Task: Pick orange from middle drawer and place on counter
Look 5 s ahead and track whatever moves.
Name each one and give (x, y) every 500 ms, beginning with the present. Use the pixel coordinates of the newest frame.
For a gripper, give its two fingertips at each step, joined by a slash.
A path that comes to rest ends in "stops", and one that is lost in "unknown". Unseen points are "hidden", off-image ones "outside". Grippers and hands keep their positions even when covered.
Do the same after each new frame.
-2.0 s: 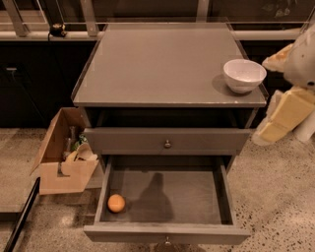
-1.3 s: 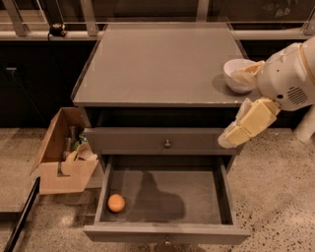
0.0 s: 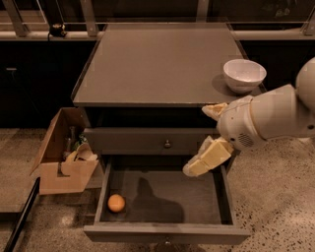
robot gripper with cream fingers: (185, 172)/(202, 109) (171, 177)/(190, 118) (157, 181)/(173, 128) (154, 182)/(171, 129) (143, 186)/(163, 136) (135, 187)/(159, 138) (134, 185)/(159, 137) (135, 188)/(160, 141) (133, 189)/(161, 144) (131, 191)/(160, 147) (130, 194)/(158, 151)

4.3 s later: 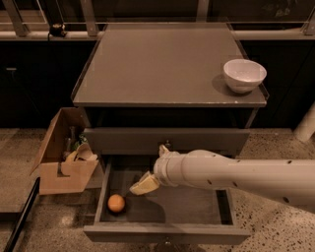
robot gripper with cream fingers: (131, 190)/(161, 146) (130, 193)/(159, 150) (128, 196)/(156, 154) (125, 200)/(152, 158) (122, 202)/(147, 160) (115, 203)/(141, 162) (115, 204)/(140, 163) (115, 207)/(138, 167) (112, 211)/(133, 172) (110, 215)/(130, 176) (108, 217)/(127, 179)

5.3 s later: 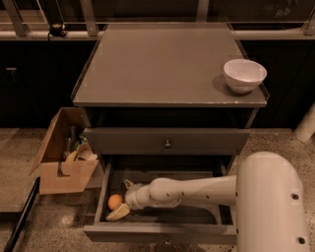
orange: (116, 203) (116, 203) (117, 200) (117, 200) (117, 200) (117, 199) (119, 194) (125, 191) (130, 188) (132, 186) (135, 182)
robot gripper with cream fingers: (107, 219)/(125, 181) (107, 216)/(123, 184) (109, 208)/(118, 190) (109, 208)/(118, 190) (109, 207)/(118, 190) (109, 207)/(118, 190) (111, 202)/(119, 186) (116, 200)/(124, 181) (122, 198)/(129, 177) (123, 196)/(130, 174) (126, 193)/(134, 169)

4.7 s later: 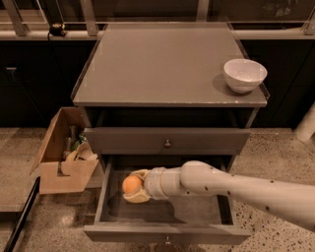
orange: (132, 186) (137, 180) (140, 169) (139, 169) (144, 163) (156, 153) (173, 140) (174, 142) (173, 136) (174, 125) (176, 108)
robot gripper with cream fingers: (124, 196)/(130, 174) (128, 191)/(136, 167) (130, 182)/(138, 156) (129, 182)/(137, 156) (135, 176)/(141, 149) (147, 167)/(149, 139) (165, 156)/(163, 127) (166, 157)/(163, 128) (165, 151)/(163, 123) (164, 139)/(165, 111) (165, 121)/(168, 94)

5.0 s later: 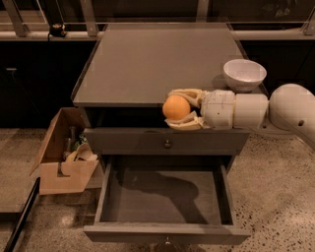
orange: (176, 108) (173, 98) (169, 92) (166, 88) (164, 82) (163, 76) (166, 70) (166, 66) (166, 65) (165, 66) (165, 71)
robot gripper with cream fingers: (165, 121)/(168, 94) (161, 109)/(168, 85) (157, 102)/(165, 78) (153, 97)/(164, 74) (151, 91)/(163, 69) (150, 84)/(164, 64) (152, 77)/(167, 59) (154, 73)/(168, 55) (154, 72)/(168, 54) (153, 73)/(168, 54) (152, 75)/(171, 52)

